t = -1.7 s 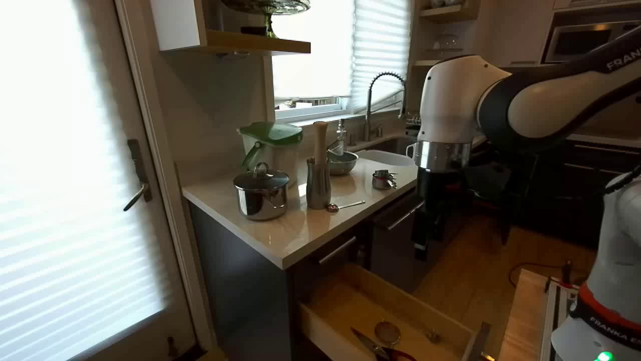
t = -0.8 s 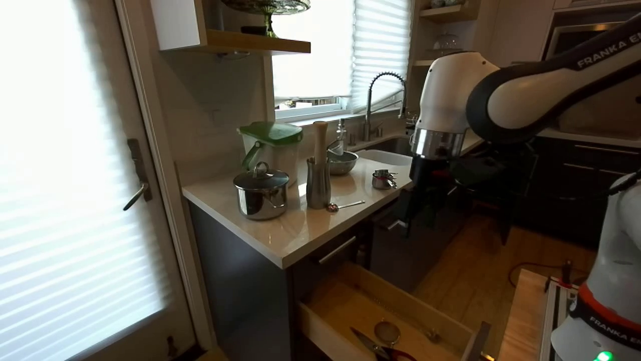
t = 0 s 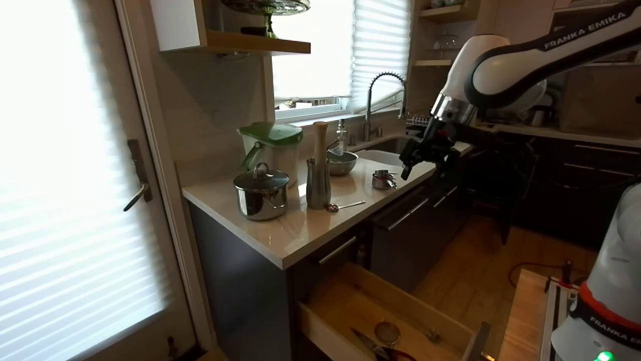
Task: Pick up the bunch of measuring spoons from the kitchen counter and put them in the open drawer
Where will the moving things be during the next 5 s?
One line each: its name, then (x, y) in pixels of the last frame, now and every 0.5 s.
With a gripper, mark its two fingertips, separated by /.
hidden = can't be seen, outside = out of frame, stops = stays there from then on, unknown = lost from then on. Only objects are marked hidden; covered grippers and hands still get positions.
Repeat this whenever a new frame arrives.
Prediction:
gripper: (431, 183)/(405, 179) (432, 181)/(404, 172) (442, 167)/(416, 155) (463, 165)/(435, 156) (473, 157)/(447, 149) (473, 160)/(447, 155) (455, 154)/(432, 147) (420, 162)/(399, 153) (415, 166)/(395, 158) (398, 177)/(377, 170) (398, 180)/(378, 172)

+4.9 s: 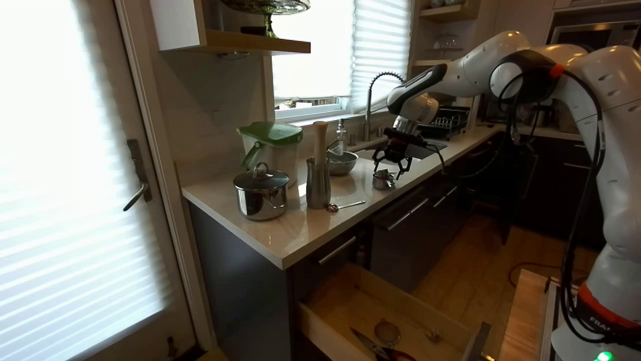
stacked metal measuring cups: (384, 180) (384, 180) (384, 180) (384, 180) (384, 180) (384, 180) (381, 177) (378, 166) (379, 165) (388, 178) (400, 188)
gripper: (398, 180)/(377, 173) (398, 175)/(378, 168) (402, 170)/(381, 163) (406, 178)/(385, 170) (405, 181)/(385, 174) (394, 185)/(386, 182) (391, 184)/(387, 182) (388, 172)/(384, 171) (390, 172)/(385, 170) (397, 185)/(392, 184) (441, 201)/(435, 201)

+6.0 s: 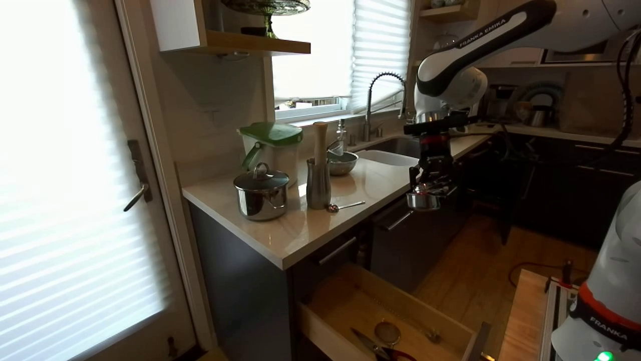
stacked metal measuring cups: (425, 200) (408, 233) (392, 266) (382, 281) (376, 294) (369, 318) (372, 322) (380, 317) (373, 312) (361, 309) (359, 312)
gripper: (443, 202)/(436, 203) (427, 219)/(420, 219) (405, 276)/(400, 275) (405, 280)/(399, 278) (391, 293)/(385, 291) (380, 318)/(374, 316) (386, 324)/(380, 322) (398, 319)/(392, 317) (384, 308)/(379, 307) (372, 306)/(368, 305) (371, 311)/(365, 309)

